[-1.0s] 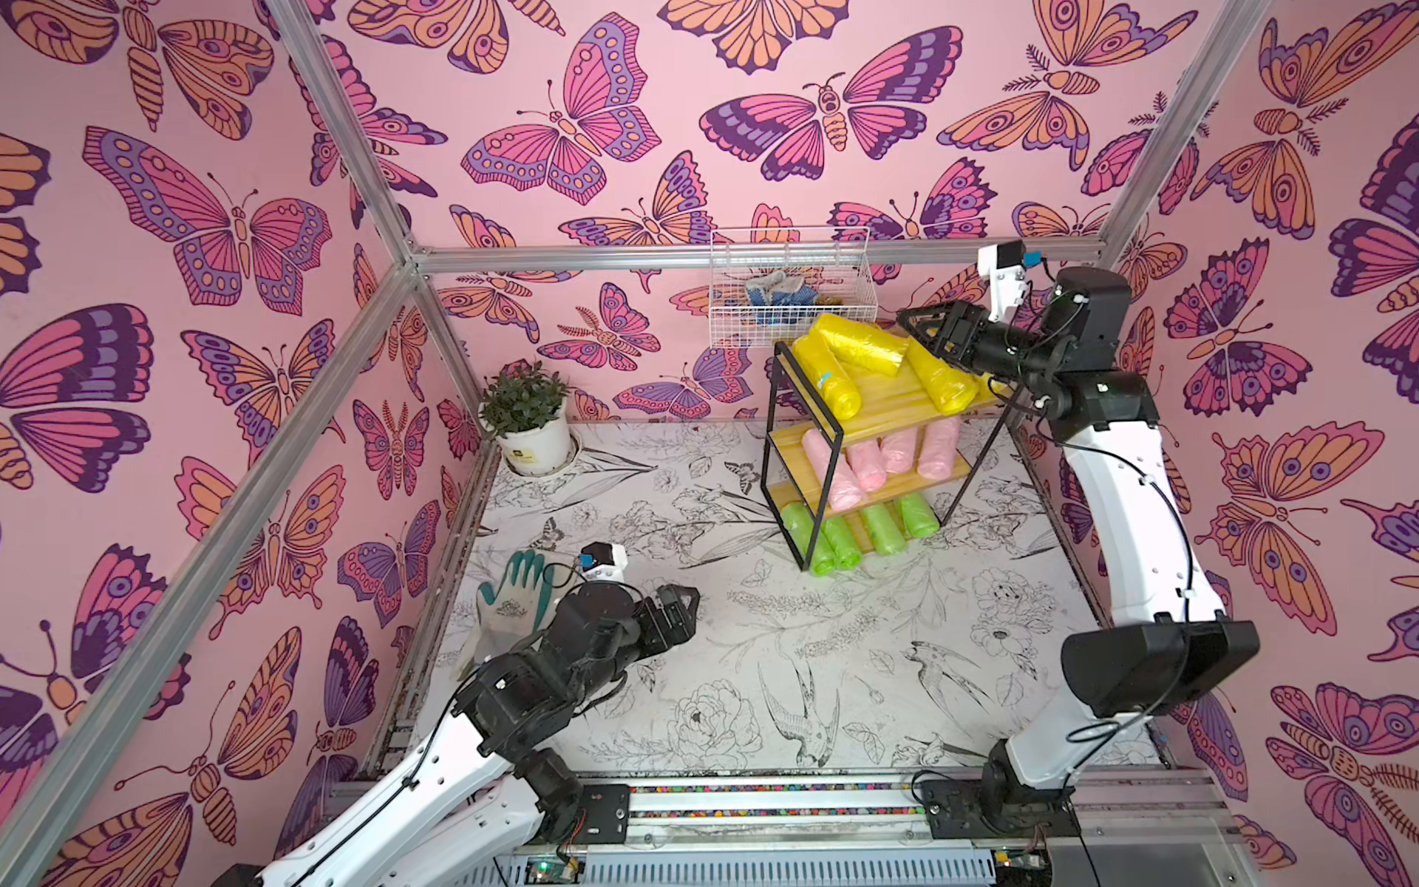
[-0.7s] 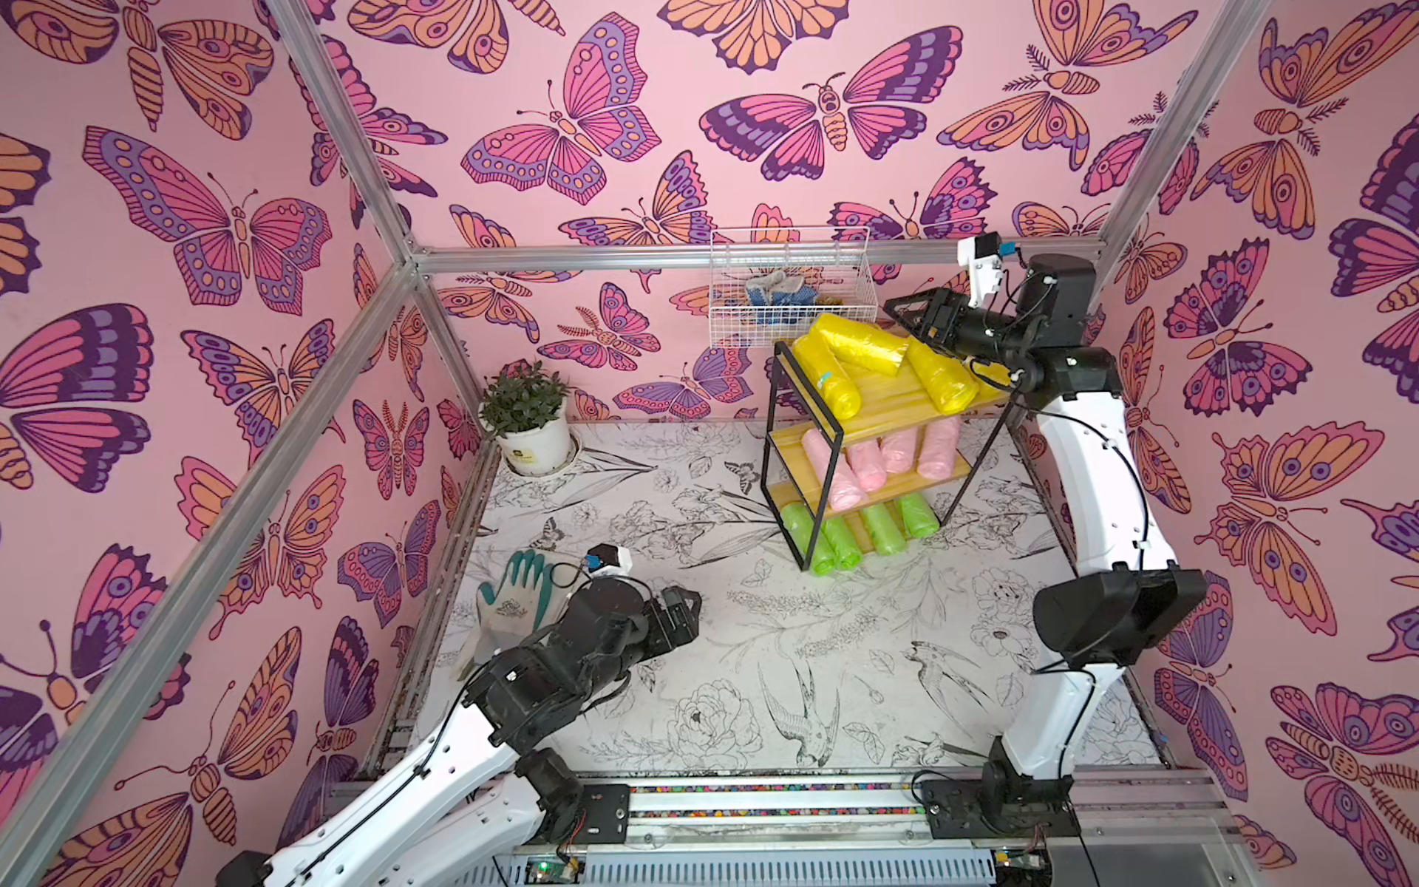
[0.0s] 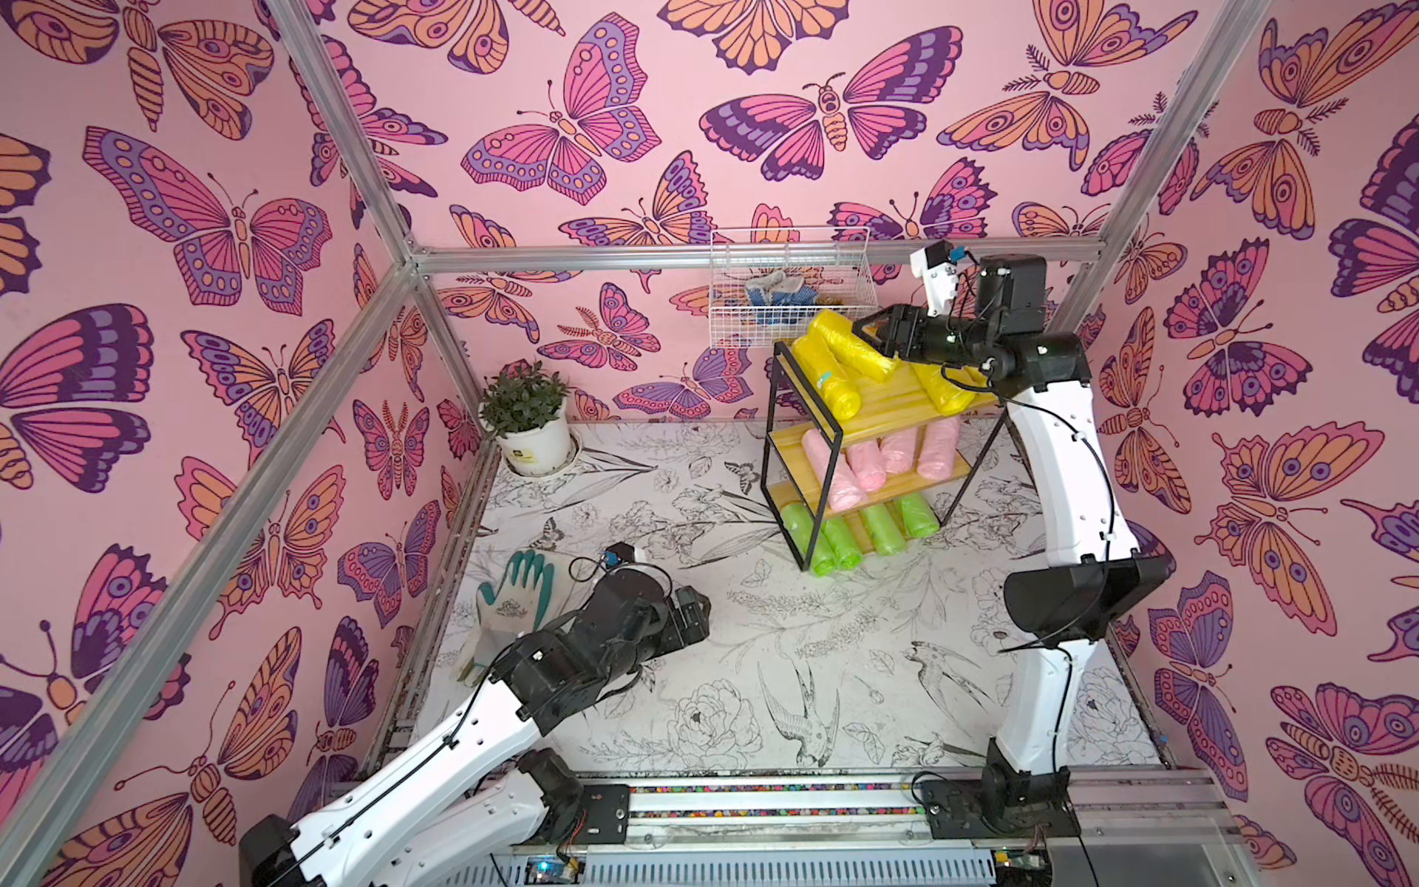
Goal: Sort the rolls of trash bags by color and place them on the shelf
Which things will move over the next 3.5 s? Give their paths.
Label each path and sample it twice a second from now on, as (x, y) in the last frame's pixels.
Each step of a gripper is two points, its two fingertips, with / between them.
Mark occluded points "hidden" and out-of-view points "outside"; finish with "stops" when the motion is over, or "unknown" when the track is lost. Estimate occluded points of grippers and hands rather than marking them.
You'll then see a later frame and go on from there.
robot's left gripper: (655, 622)/(708, 602) (656, 625)/(709, 606) (652, 619)/(706, 603) (638, 576)/(697, 570) (577, 567)/(641, 560) (539, 581)/(598, 563) (533, 567)/(593, 551) (534, 577)/(591, 564)
robot's right gripper: (852, 326)/(875, 331) (841, 361)/(867, 364) (873, 364)/(910, 367) (907, 438)/(950, 433) (958, 563)/(1025, 567) (950, 568)/(1014, 578) (923, 557)/(981, 559) (924, 537)/(979, 541)

